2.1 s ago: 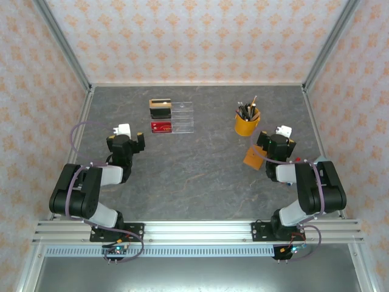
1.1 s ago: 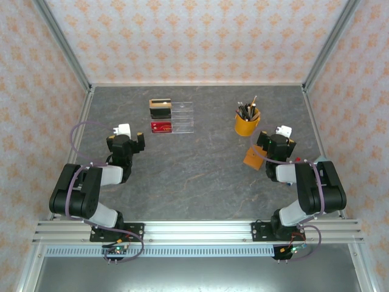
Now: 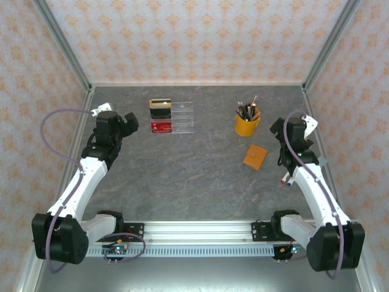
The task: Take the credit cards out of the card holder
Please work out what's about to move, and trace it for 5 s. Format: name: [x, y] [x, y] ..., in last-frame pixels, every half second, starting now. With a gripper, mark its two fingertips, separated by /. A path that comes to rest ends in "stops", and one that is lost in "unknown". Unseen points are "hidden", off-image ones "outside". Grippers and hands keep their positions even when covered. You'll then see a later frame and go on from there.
orange card holder wallet: [255, 157] [245, 157] [235, 158] [230, 158] [229, 158] [229, 158] [221, 163] [218, 165] [216, 166] [208, 170] [204, 167]
robot's left gripper: [108, 126]/[129, 117] [138, 138]/[157, 131] [147, 142]/[165, 134] [157, 146]/[175, 139] [162, 150]/[179, 143] [164, 151]/[181, 144] [176, 163]/[191, 156] [198, 175]/[206, 170] [204, 172]/[210, 168] [194, 171]/[201, 167] [192, 173]/[200, 167]
robot's right gripper: [283, 123]/[302, 138] [257, 151]/[267, 160] [243, 150]/[253, 157] [231, 148]/[244, 157] [226, 143]/[241, 150] [223, 145]/[240, 150] [214, 156]/[228, 160] [214, 150]/[227, 152] [214, 159]/[228, 162] [211, 169]/[220, 175] [206, 166]/[214, 173]

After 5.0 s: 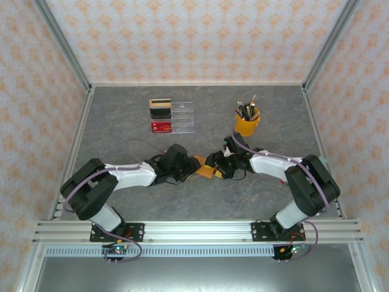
robot's left gripper: [192, 173]/[199, 167] [194, 174]/[200, 168] [194, 172]/[199, 167] [196, 169]/[199, 167] [199, 166]/[199, 166] [199, 166]/[199, 165] [199, 165]/[199, 165] [198, 166]/[199, 165] [184, 168]/[198, 159] [160, 159]/[178, 148] [163, 160]/[181, 150]
robot's right gripper: [206, 166]/[214, 173] [208, 155]/[216, 158] [208, 163]/[213, 165] [208, 165]/[214, 167] [209, 161]/[218, 163] [204, 163]/[211, 164] [210, 161]/[212, 161] [216, 161]/[222, 161] [216, 161]/[217, 161] [203, 150]/[204, 150] [211, 151]/[212, 151]

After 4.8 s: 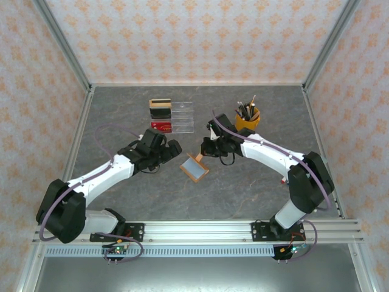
orange card holder wallet: [195, 167] [200, 165] [206, 163] [207, 163] [207, 163] [207, 163] [208, 162] [208, 162] [209, 162] stops
robot's left gripper: [160, 160]/[178, 150] [175, 159]/[189, 150] [189, 157]/[196, 152] [195, 157]/[203, 153] [193, 163]/[202, 159] [193, 164]/[204, 160] [196, 165]/[206, 161] [200, 164]/[209, 161] [203, 166]/[207, 165] [206, 166]/[212, 163] [214, 160]/[221, 157]
robot's right gripper: [203, 151]/[204, 151] [227, 159]/[228, 159] [231, 164]/[233, 164] [231, 164]/[232, 164] [231, 165]/[232, 165] [231, 166]/[232, 166] [231, 166]/[232, 166] [232, 165]/[233, 165] [230, 156]/[237, 157] [227, 149]/[235, 150] [231, 147]/[239, 150]

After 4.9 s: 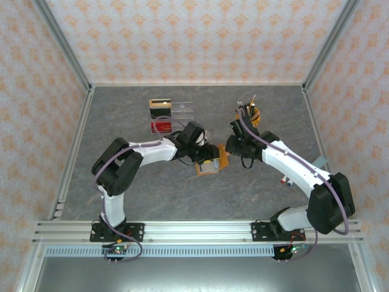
orange card holder wallet: [211, 161] [212, 162] [213, 162] [213, 162] [209, 162] [206, 161] [205, 161] [206, 161] [205, 161] [204, 162] [203, 162]
robot's left gripper: [213, 160]/[220, 157] [218, 159]/[225, 156] [223, 153]/[229, 150] [224, 154]/[228, 152] [218, 155]/[223, 153] [214, 147]/[219, 145] [194, 158]/[200, 156] [191, 162]/[196, 159] [190, 162]/[195, 159] stops
robot's right gripper: [230, 147]/[238, 149] [232, 151]/[240, 153] [234, 153]/[240, 155] [229, 156]/[231, 156] [225, 158]/[227, 158] [223, 160]/[226, 161] [221, 160]/[225, 161] [218, 154]/[226, 155] [218, 160]/[222, 160] [218, 164]/[221, 164] [218, 164]/[221, 164]

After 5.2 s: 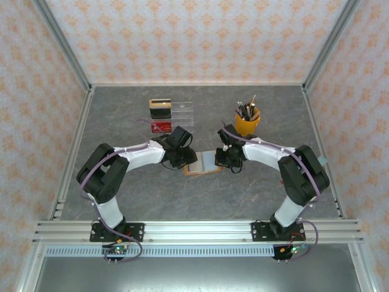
gold credit card with black stripe: [195, 162] [196, 162] [196, 162] [197, 162] [197, 162] [198, 162] [199, 162] [201, 162] [207, 161] [213, 161] [213, 161]
robot's left gripper: [188, 163]/[194, 161] [193, 163]/[200, 160] [198, 163]/[205, 160] [194, 158]/[202, 155] [177, 156]/[186, 150] [185, 156]/[191, 152] [191, 161]/[198, 157] [197, 161]/[202, 158] [204, 158]/[209, 155] [214, 155]/[220, 151] [203, 154]/[208, 151]
robot's right gripper: [218, 164]/[221, 164] [219, 164]/[222, 165] [219, 164]/[222, 165] [218, 156]/[227, 157] [202, 163]/[215, 162] [206, 166]/[214, 165] [207, 165]/[214, 165] [209, 165]/[216, 165] [215, 158]/[222, 159] [227, 151]/[234, 153] [218, 158]/[221, 158]

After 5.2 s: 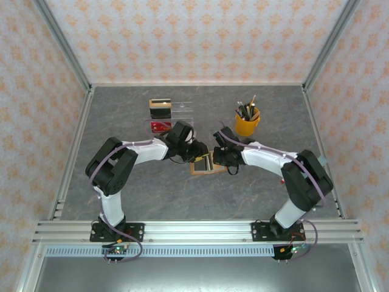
gold credit card with black stripe: [213, 161] [214, 161] [215, 160] [215, 160] [215, 160] [215, 160] [213, 159] [201, 154] [183, 144] [170, 136] [156, 128]
robot's left gripper: [204, 157]/[208, 154] [206, 158]/[210, 155] [208, 158]/[212, 155] [209, 157]/[213, 155] [209, 157]/[213, 155] [211, 160]/[214, 159] [210, 162]/[211, 162] [200, 160]/[200, 160] [173, 140]/[173, 140] [151, 130]/[151, 130] [148, 132]/[148, 132]
robot's right gripper: [217, 159]/[220, 160] [219, 161]/[222, 162] [219, 161]/[222, 162] [220, 160]/[222, 161] [219, 160]/[222, 161] [219, 160]/[222, 162] [220, 160]/[222, 162] [221, 159]/[223, 160] [217, 146]/[226, 150] [199, 133]/[209, 137] [188, 128]/[195, 133]

